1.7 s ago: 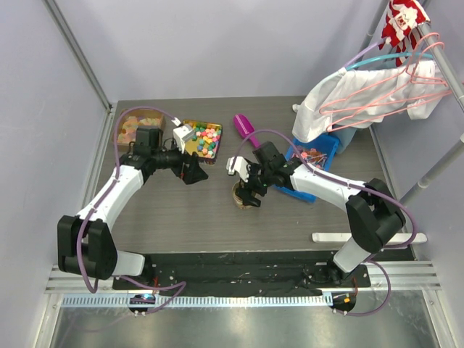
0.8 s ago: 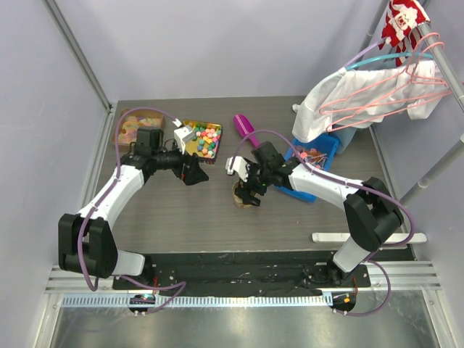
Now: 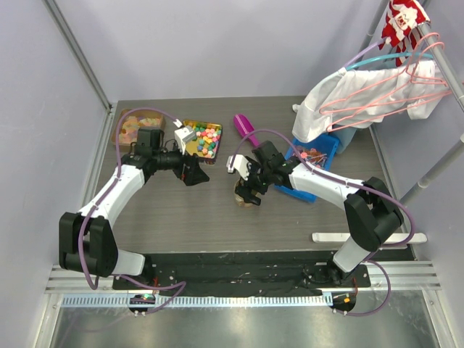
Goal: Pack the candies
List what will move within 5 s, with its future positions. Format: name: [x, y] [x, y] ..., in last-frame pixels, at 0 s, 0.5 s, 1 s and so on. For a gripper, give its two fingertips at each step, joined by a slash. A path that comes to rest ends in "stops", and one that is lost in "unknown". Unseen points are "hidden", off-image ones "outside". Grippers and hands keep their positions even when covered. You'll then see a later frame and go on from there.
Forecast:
robot's left gripper: [198, 165]/[209, 178] [198, 165]/[209, 178] [198, 165]/[209, 178] [198, 165]/[209, 179] [198, 165]/[209, 179] [199, 166]/[210, 179] [206, 170]/[217, 185] [208, 171]/[219, 186] [208, 172]/[219, 187] [219, 189]/[226, 209] [230, 188]/[237, 206]
robot's right gripper: [246, 200]/[251, 179] [244, 199]/[251, 177] [245, 199]/[251, 178] [245, 199]/[251, 177] [247, 191]/[255, 169] [252, 190]/[260, 169] [251, 190]/[259, 168] [241, 187]/[251, 166] [237, 189]/[247, 168] [247, 178]/[258, 155] [252, 177]/[263, 155]

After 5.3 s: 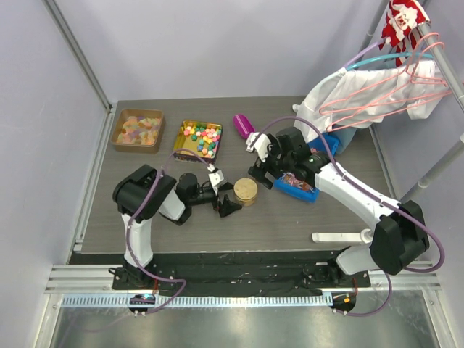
robot's left gripper: [234, 188]/[242, 207] [246, 189]/[252, 209] [246, 190]/[252, 210] stops
robot's right gripper: [257, 179]/[268, 157] [262, 182]/[272, 161] [257, 190]/[265, 170] [253, 190]/[258, 179] [251, 188]/[254, 180] [253, 185]/[255, 183] [260, 190]/[261, 187] [256, 188]/[258, 185] [244, 195]/[244, 192] [248, 186]/[250, 180] [249, 184]/[251, 180]

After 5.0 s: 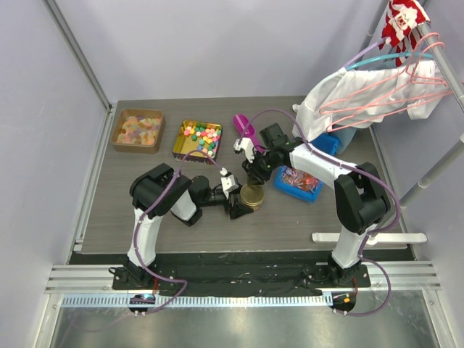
robot's right gripper: [249, 184]/[251, 180] [257, 187]/[257, 186] [262, 196]/[264, 189] [265, 190]/[264, 171] [261, 203]/[252, 182] [258, 206]/[248, 185] [255, 205]/[249, 185] [249, 205]/[252, 185] [244, 201]/[251, 183] [252, 196]/[255, 174] [262, 203]/[253, 181]

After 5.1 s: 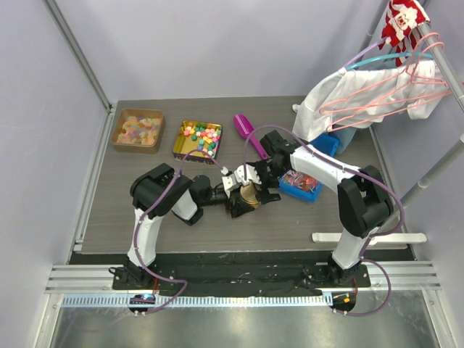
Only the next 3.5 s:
robot's left gripper: [249, 190]/[254, 208] [249, 191]/[254, 208] [250, 192]/[254, 210] [250, 193]/[253, 210] [248, 190]/[253, 207] [248, 190]/[253, 211] [236, 184]/[243, 205] [216, 163]/[226, 185]
robot's right gripper: [262, 203]/[252, 182] [258, 203]/[248, 182] [255, 204]/[249, 185] [245, 202]/[251, 183] [241, 198]/[251, 178] [259, 199]/[262, 177] [267, 191]/[272, 167] [273, 168]/[289, 145]

